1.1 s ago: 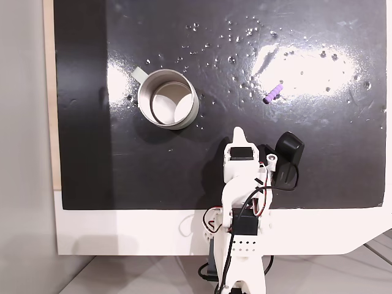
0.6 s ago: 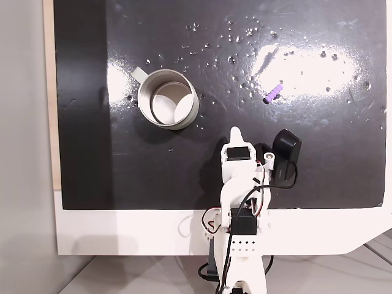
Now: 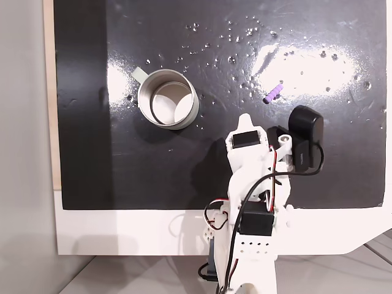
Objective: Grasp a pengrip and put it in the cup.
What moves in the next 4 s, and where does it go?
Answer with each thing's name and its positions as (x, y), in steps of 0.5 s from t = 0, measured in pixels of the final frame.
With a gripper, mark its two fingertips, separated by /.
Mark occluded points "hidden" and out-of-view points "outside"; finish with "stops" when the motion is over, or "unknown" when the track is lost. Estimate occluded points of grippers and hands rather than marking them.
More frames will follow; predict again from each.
gripper: (250, 121)/(250, 121) (283, 105)/(283, 105) (287, 101)/(280, 90) (285, 99)/(278, 87) (279, 99)/(278, 98) (286, 80)/(286, 80) (221, 71)/(221, 71) (168, 97)/(168, 97) unknown

